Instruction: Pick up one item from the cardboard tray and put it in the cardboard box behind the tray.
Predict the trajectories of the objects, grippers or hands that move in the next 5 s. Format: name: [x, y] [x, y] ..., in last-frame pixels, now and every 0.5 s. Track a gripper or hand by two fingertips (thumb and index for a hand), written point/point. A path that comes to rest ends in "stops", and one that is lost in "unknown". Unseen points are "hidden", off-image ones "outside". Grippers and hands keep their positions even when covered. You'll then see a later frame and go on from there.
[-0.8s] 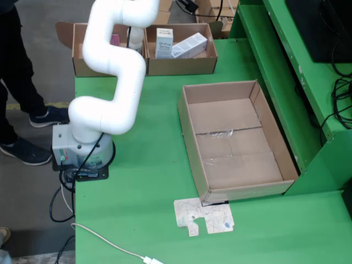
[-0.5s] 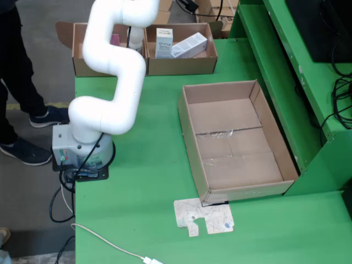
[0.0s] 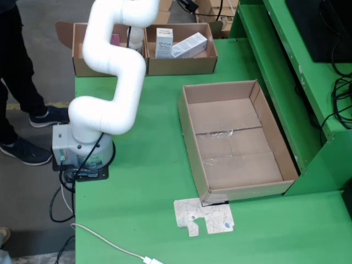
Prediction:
black robot gripper: [191, 12]/[197, 8] [191, 12]/[197, 8] [194, 16]/[199, 11] [201, 21]/[207, 16] [215, 30]/[221, 26] [224, 45]/[231, 40] [225, 59]/[232, 56] [220, 75]/[229, 74] [216, 98]/[226, 97] [216, 118]/[227, 118] [212, 125]/[223, 125]

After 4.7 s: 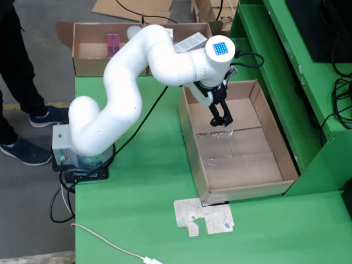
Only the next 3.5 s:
black robot gripper: [217, 125]/[228, 124] [209, 126]/[219, 126] [201, 127]/[210, 128] [197, 128]/[205, 130] stops
human hand: outside outside outside outside [113, 54]/[117, 63] [134, 69]/[139, 77] [139, 74]/[144, 82] [139, 76]/[143, 84]

